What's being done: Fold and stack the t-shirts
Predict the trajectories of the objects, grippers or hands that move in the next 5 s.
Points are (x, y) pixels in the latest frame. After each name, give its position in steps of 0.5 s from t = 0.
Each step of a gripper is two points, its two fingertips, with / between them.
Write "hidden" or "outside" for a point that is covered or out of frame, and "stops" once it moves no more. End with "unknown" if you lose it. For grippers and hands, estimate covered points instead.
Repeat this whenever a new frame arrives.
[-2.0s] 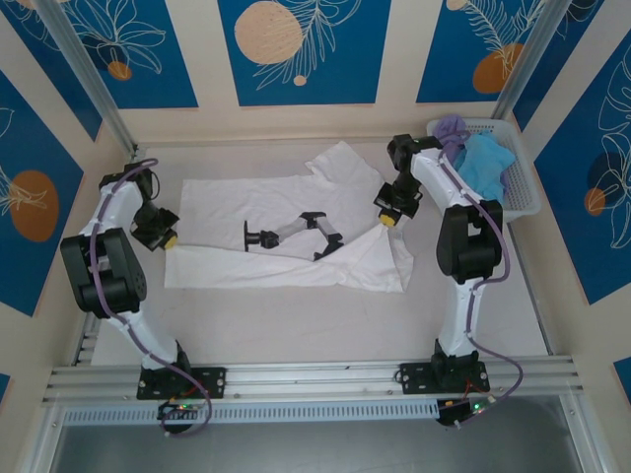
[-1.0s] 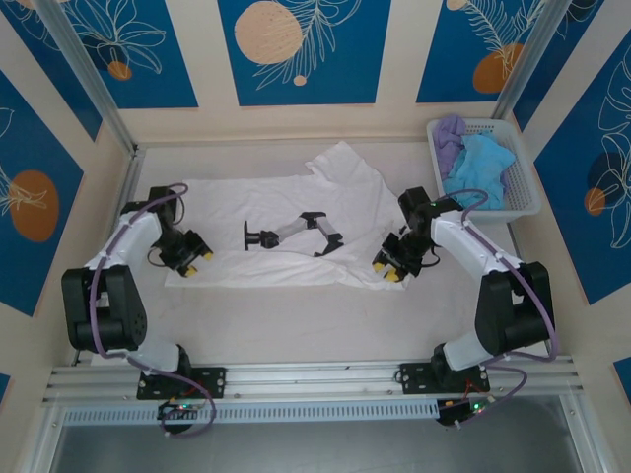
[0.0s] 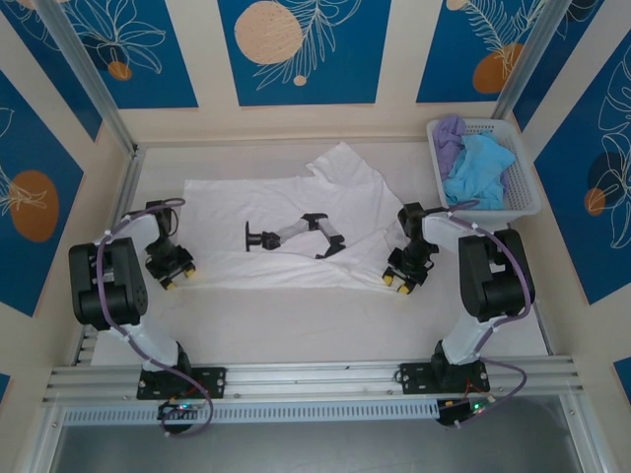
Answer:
robot's left gripper: (174, 285)/(187, 277) (170, 284)/(183, 276) (182, 240)/(207, 228) (321, 264)/(343, 271) (337, 274)/(358, 274) (339, 277)/(359, 271) (340, 276)/(356, 268) (336, 281)/(352, 273) (342, 276)/(353, 270) (343, 271)/(344, 271) (331, 257)/(333, 255)
robot's right gripper: (391, 284)/(401, 290) (394, 287)/(408, 295) (396, 264)/(413, 274) (398, 276)/(412, 288) (395, 291)/(410, 302) (393, 290)/(407, 301) (390, 290)/(405, 301) (390, 290)/(404, 300) (389, 290)/(403, 300) (390, 294)/(402, 302) (391, 296)/(402, 303)

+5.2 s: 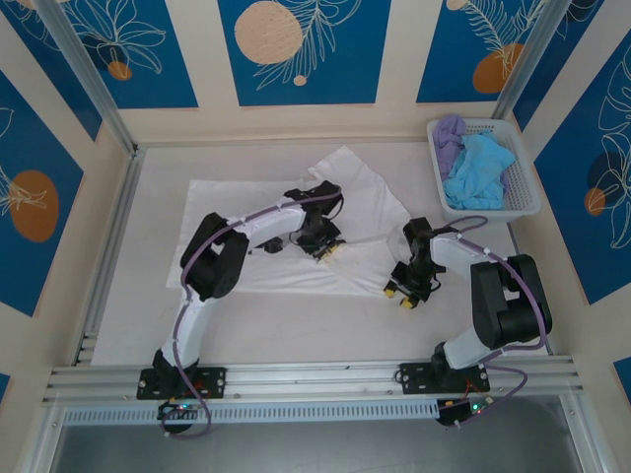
white t-shirt with robot arm print: (300, 230) (300, 230) (300, 230) (300, 230) (300, 234) (301, 241) stops
robot's left gripper: (326, 254)/(330, 251) (316, 245)/(322, 239) (289, 229)/(304, 211) (218, 279)/(234, 266) (208, 289)/(222, 278) (195, 310)/(211, 297) (183, 294)/(203, 275) (178, 216)/(206, 196) (190, 206)/(214, 189) (188, 192)/(210, 177) (183, 192)/(201, 179)
robot's right gripper: (391, 296)/(402, 303) (391, 296)/(403, 303) (393, 289)/(407, 298) (375, 274)/(388, 284) (359, 287)/(371, 293) (358, 301)/(370, 306) (360, 310)/(377, 317) (357, 226)/(377, 235) (356, 159)/(378, 168) (361, 155)/(379, 162) (354, 150)/(370, 157)

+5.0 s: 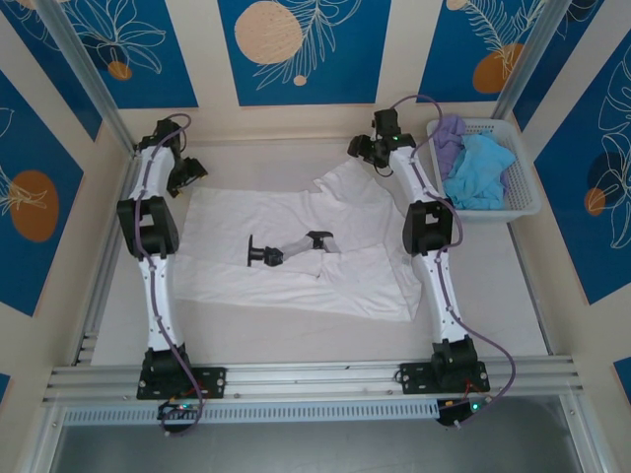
white t-shirt with robot arm print: (302, 245) (302, 245) (302, 245) (302, 245) (302, 246) (302, 246) (300, 249) (297, 254) (296, 257) stops
robot's left gripper: (183, 192)/(201, 179) (187, 193)/(200, 183) (196, 189)/(203, 183) (204, 185)/(204, 185) (205, 184)/(205, 184) (202, 188)/(202, 188) (197, 194)/(197, 194) (191, 209)/(191, 209) (179, 218)/(179, 218) (196, 228)/(205, 218) (204, 231)/(211, 219)
robot's right gripper: (354, 150)/(370, 157) (352, 153)/(365, 160) (352, 158)/(362, 163) (355, 162)/(355, 162) (358, 158)/(359, 158) (364, 151)/(364, 151) (374, 172)/(375, 173) (382, 200)/(382, 201) (387, 217)/(388, 218) (383, 219)/(384, 219) (380, 220)/(381, 220)

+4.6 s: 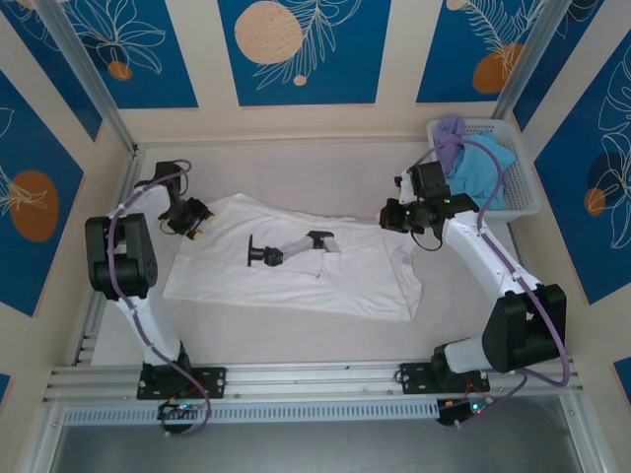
robot's left gripper: (200, 232)/(209, 222) (205, 231)/(212, 219) (208, 227)/(214, 216) (210, 224)/(214, 217) (212, 219)/(214, 216) (210, 201)/(210, 201) (190, 190)/(190, 190) (172, 209)/(172, 209) (175, 227)/(176, 226) (152, 226)/(160, 214) (216, 223)/(225, 217)
robot's right gripper: (382, 220)/(383, 220) (380, 220)/(381, 220) (379, 220)/(379, 220) (378, 220)/(379, 220) (378, 221)/(379, 221) (378, 219)/(379, 219) (385, 215)/(386, 215) (393, 237)/(393, 237) (398, 257)/(399, 257) (406, 256)/(416, 261) (385, 229)/(391, 232)

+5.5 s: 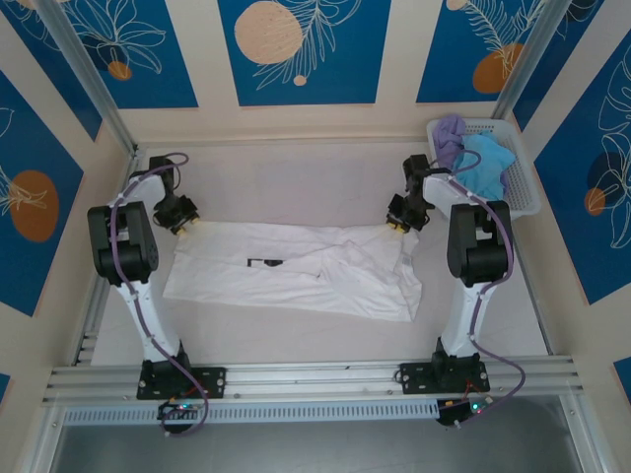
robot's left gripper: (184, 230)/(193, 223) (176, 229)/(186, 222) (187, 211)/(201, 201) (284, 231)/(299, 225) (281, 237)/(297, 231) (280, 236)/(296, 231) stops
robot's right gripper: (392, 226)/(397, 228) (402, 228)/(408, 232) (392, 217)/(403, 223) (356, 234)/(369, 240) (342, 235)/(354, 239) (348, 242)/(349, 242) (344, 251)/(344, 251) (339, 288)/(346, 289) (369, 257)/(382, 262) (367, 251)/(375, 254) (364, 283)/(371, 284)

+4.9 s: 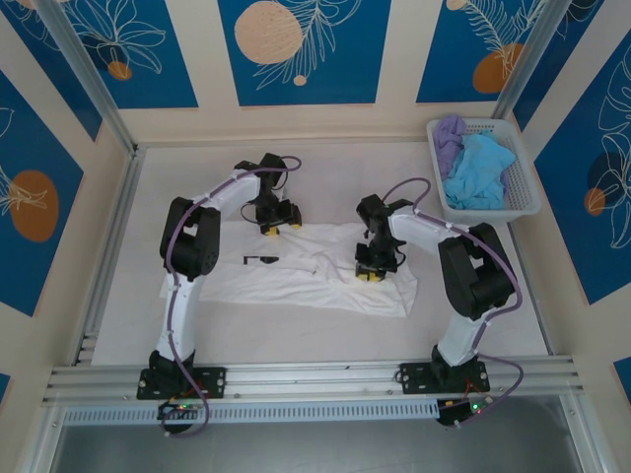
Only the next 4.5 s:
white t-shirt with robot arm print: (293, 265) (293, 265) (293, 265) (293, 265) (293, 265) (293, 265) (293, 265) (289, 259) (281, 249) (274, 239)
robot's left gripper: (278, 233)/(296, 229) (278, 233)/(296, 228) (280, 225)/(295, 221) (318, 264)/(334, 260) (320, 268)/(333, 265) (300, 245)/(315, 241) (232, 227)/(246, 219) (216, 237)/(230, 228) (200, 247)/(218, 235) (212, 252)/(237, 244)
robot's right gripper: (363, 277)/(370, 278) (372, 280)/(382, 284) (387, 265)/(400, 274) (379, 267)/(390, 276) (380, 277)/(381, 278) (378, 304)/(385, 309) (385, 244)/(397, 252) (378, 227)/(385, 232) (345, 175)/(354, 185) (333, 149)/(348, 163)

